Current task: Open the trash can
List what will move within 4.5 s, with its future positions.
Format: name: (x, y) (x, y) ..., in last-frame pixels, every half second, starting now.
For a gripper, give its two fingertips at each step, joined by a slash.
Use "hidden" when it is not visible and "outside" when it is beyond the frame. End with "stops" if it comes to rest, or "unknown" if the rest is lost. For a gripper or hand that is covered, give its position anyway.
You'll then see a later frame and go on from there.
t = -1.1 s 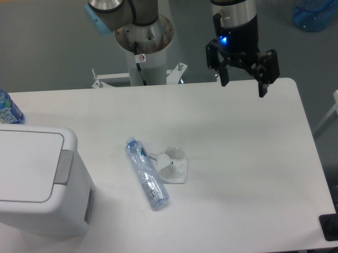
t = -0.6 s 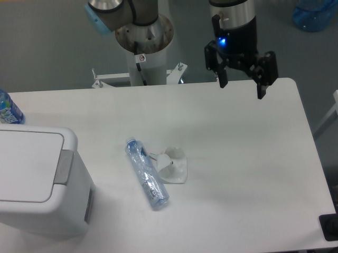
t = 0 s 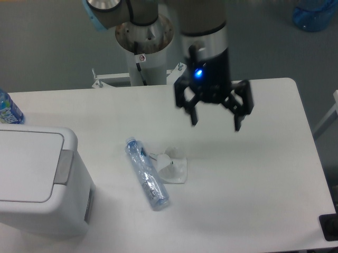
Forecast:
white trash can lid: (29, 166) (29, 166) (29, 166) (29, 166) (29, 166) (29, 166) (27, 163) (24, 160) hidden hidden
gripper: (233, 139)/(194, 134) (184, 176)/(140, 178) (143, 185)/(99, 185) (129, 184)/(86, 185) (111, 185)/(67, 184) (105, 187)/(62, 186) (106, 188)/(63, 187) (105, 187)/(61, 186) (171, 182)/(125, 188) (225, 160)/(183, 159)

